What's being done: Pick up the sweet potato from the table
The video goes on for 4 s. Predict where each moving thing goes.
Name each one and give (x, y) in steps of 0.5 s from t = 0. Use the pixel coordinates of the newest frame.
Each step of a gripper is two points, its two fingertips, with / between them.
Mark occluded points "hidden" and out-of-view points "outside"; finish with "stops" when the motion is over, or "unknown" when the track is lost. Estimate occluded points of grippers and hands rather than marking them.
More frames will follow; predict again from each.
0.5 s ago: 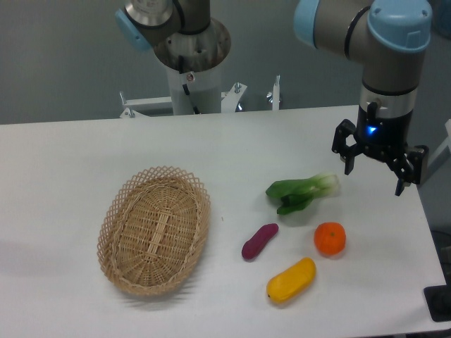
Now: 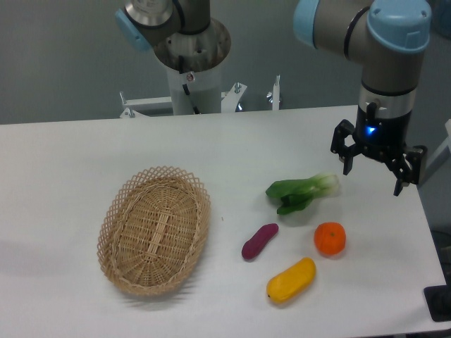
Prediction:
purple sweet potato: (259, 241) (259, 241) (259, 241) (259, 241) (262, 241) (267, 240) (273, 240) (296, 226) (343, 196)
black robot gripper: (346, 174)/(397, 195) (310, 192)/(357, 213) (275, 211)/(318, 230) (251, 218)/(288, 239) (243, 224)/(274, 243) (254, 228)/(279, 241) (266, 231)/(283, 240) (293, 219)/(308, 225) (341, 187)/(357, 196)

